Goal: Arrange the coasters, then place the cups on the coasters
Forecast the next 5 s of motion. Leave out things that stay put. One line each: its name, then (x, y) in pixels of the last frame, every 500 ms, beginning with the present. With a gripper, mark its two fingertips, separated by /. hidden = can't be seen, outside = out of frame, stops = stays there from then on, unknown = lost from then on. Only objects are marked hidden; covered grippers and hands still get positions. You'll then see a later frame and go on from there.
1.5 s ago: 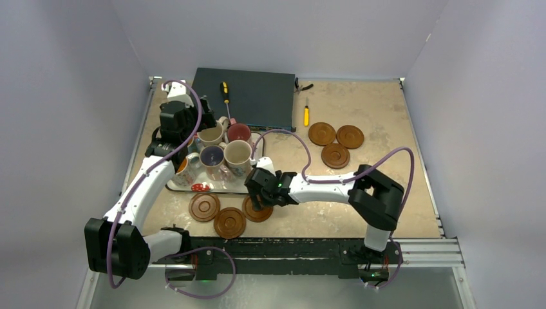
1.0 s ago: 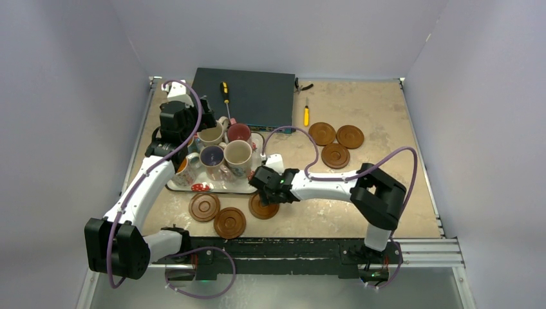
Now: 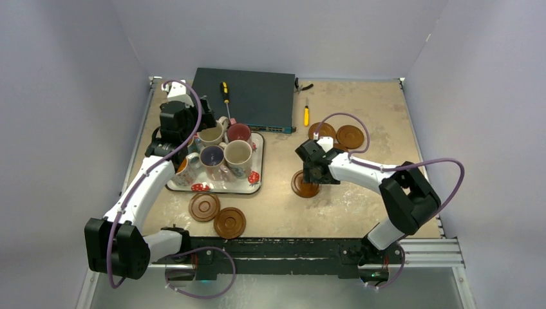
brown wooden coaster: (305, 184) (307, 184) (308, 184) (309, 183) (313, 182) (316, 180) (317, 178) stops
robot's right gripper: (311, 178)/(331, 179) (313, 173)/(333, 173) (292, 184)/(308, 181) (293, 185)/(306, 183) (299, 179)/(310, 178) (300, 174)/(311, 173) (302, 171)/(312, 170) (303, 169)/(313, 169) (302, 169)/(315, 169) (292, 156)/(312, 154) (260, 186)/(279, 179)

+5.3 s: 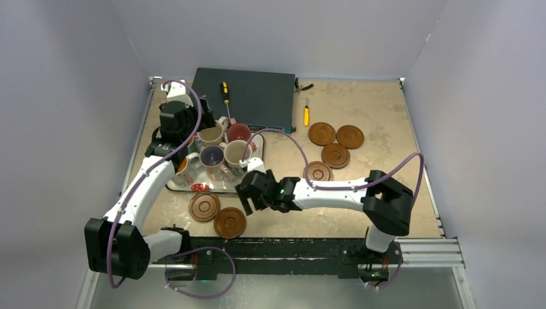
brown wooden coaster: (229, 223) (229, 223) (239, 220) (263, 214) (280, 209) (286, 207) (299, 210) (312, 210) stops
robot's left gripper: (187, 116)/(211, 111) (187, 116)/(211, 111) (187, 116)/(211, 111) (188, 116)/(212, 111) (188, 116)/(212, 111) (188, 116)/(212, 111) (188, 116)/(212, 111) (194, 115)/(218, 112) (237, 124)/(258, 130) (276, 190)/(294, 200) (290, 210)/(302, 217)
robot's right gripper: (244, 205)/(263, 194) (229, 220)/(248, 208) (241, 217)/(263, 208) (286, 203)/(310, 200) (266, 197)/(285, 194) (264, 209)/(278, 205) (279, 212)/(292, 209) (294, 203)/(313, 202) (305, 153)/(329, 156) (330, 127)/(354, 133) (335, 137)/(359, 143)

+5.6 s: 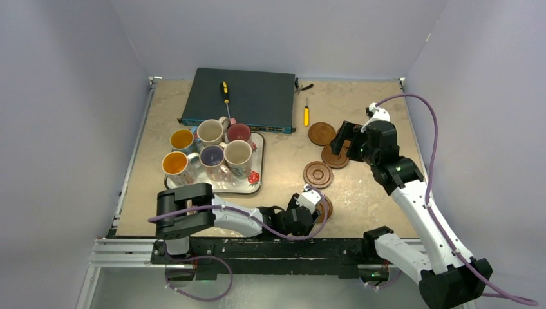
brown wooden coaster: (317, 209) (326, 206) (333, 202) (334, 202) (337, 200) (342, 194) (343, 194) (342, 194) (342, 193) (343, 192) (345, 187)
robot's left gripper: (303, 213)/(313, 221) (313, 211)/(323, 219) (320, 207)/(330, 215) (315, 209)/(329, 221) (325, 208)/(336, 217) (328, 200)/(340, 207) (314, 201)/(329, 212) (295, 179)/(313, 187) (294, 172)/(313, 177) (298, 171)/(315, 175) (300, 170)/(316, 173)
robot's right gripper: (332, 141)/(355, 146) (331, 142)/(354, 147) (331, 143)/(354, 147) (331, 144)/(354, 148) (330, 145)/(353, 148) (330, 145)/(353, 148) (331, 153)/(352, 164) (328, 172)/(344, 187) (327, 170)/(340, 187) (332, 167)/(344, 184) (335, 163)/(347, 180)

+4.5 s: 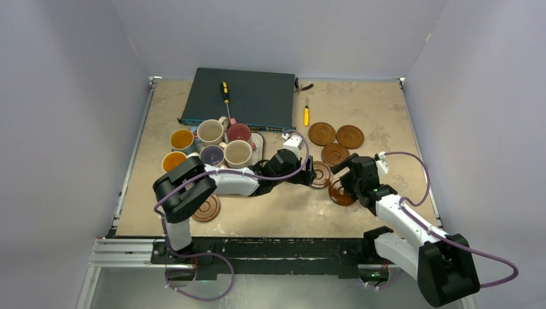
brown wooden coaster: (343, 192) (345, 187) (348, 185) (350, 183) stops
robot's left gripper: (298, 170)/(315, 175) (301, 170)/(316, 173) (305, 170)/(319, 173) (306, 171)/(319, 174) (308, 173)/(321, 177) (309, 173)/(322, 177) (309, 173)/(322, 176) (308, 166)/(324, 171) (283, 153)/(302, 160) (235, 192)/(258, 196) (213, 202)/(237, 199)
robot's right gripper: (333, 167)/(345, 184) (335, 163)/(347, 180) (338, 161)/(351, 178) (339, 159)/(352, 176) (338, 159)/(352, 175) (339, 157)/(352, 173) (339, 156)/(352, 172) (341, 152)/(355, 169) (352, 138)/(370, 153) stops

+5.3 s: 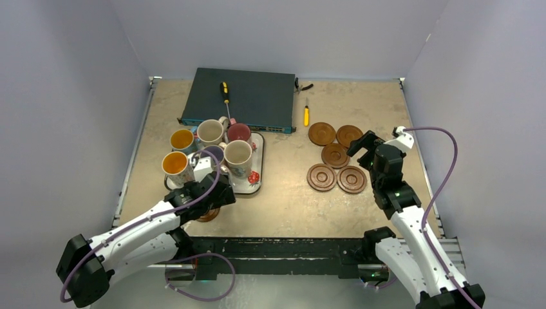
brown wooden coaster: (204, 207) (204, 207) (204, 207) hidden hidden hidden (258, 217) (258, 217) (259, 216) (262, 214) (265, 212)
robot's left gripper: (206, 200)/(230, 194) (206, 203)/(229, 196) (209, 202)/(231, 196) (214, 208)/(236, 206) (219, 209)/(241, 210) (237, 210)/(259, 214) (266, 213)/(288, 219) (251, 209)/(270, 213) (240, 213)/(255, 215) (241, 216)/(254, 218) (248, 213)/(258, 215)

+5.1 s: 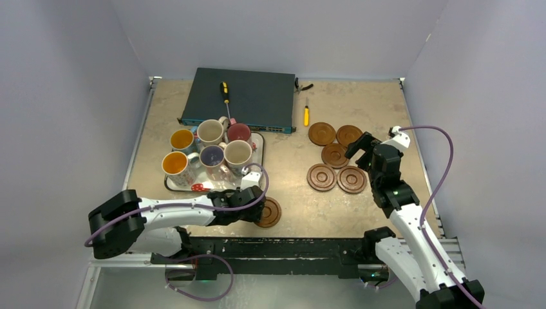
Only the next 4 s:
brown wooden coaster: (266, 212) (283, 216) (301, 224) (305, 224) (306, 224) (308, 224) (316, 223) (322, 221) (330, 213)
robot's left gripper: (251, 212)/(260, 214) (271, 210)/(280, 213) (296, 208)/(305, 211) (292, 205)/(305, 210) (286, 219)/(303, 236) (290, 221)/(303, 241) (302, 220)/(314, 239) (305, 222)/(319, 239) (308, 220)/(323, 236)
robot's right gripper: (351, 143)/(372, 155) (351, 144)/(372, 155) (351, 144)/(372, 155) (339, 152)/(360, 162) (332, 152)/(353, 159) stops

